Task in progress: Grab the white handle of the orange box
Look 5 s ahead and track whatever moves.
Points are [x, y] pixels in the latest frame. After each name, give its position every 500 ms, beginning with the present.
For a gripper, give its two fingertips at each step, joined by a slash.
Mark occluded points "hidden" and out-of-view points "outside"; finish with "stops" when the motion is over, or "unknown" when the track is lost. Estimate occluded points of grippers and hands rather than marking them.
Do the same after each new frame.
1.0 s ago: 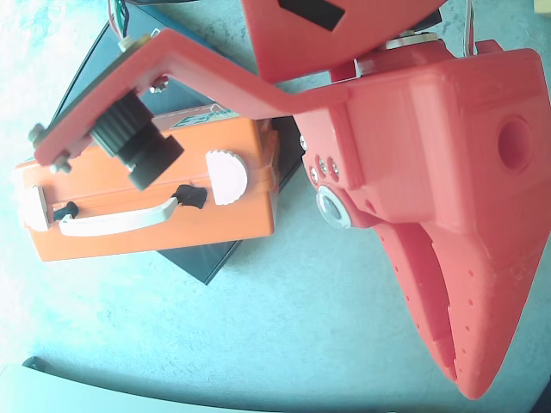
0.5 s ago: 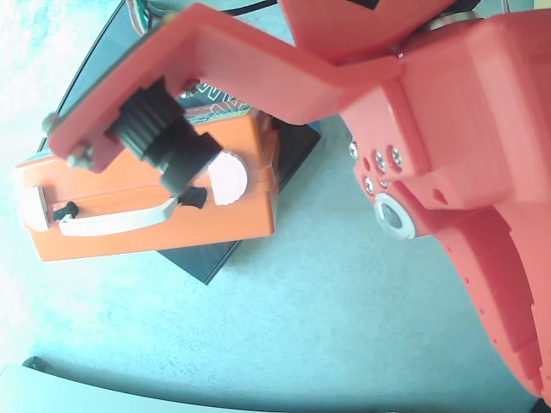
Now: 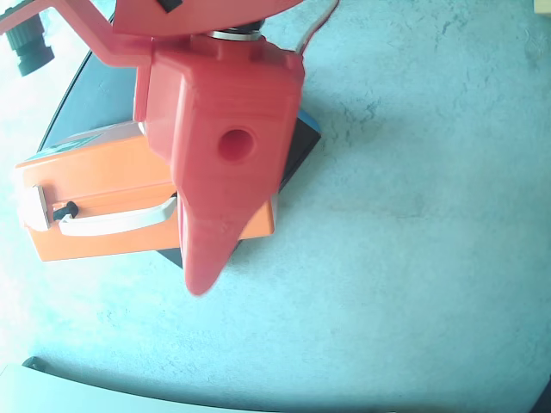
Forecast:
orange box with white handle: [153, 185] [153, 185] [153, 185] [153, 185] [155, 193] [153, 186] [159, 193] [171, 207] [173, 233] [170, 277] [187, 343]
red gripper: [198, 295]/[193, 281] [148, 251]/[151, 241] [94, 239]/[101, 229] [109, 233]/[115, 221] [147, 268]/[149, 244] [153, 266]/[155, 242] [159, 269]/[161, 247] [169, 268]/[169, 252] [163, 280]/[164, 262] outside outside

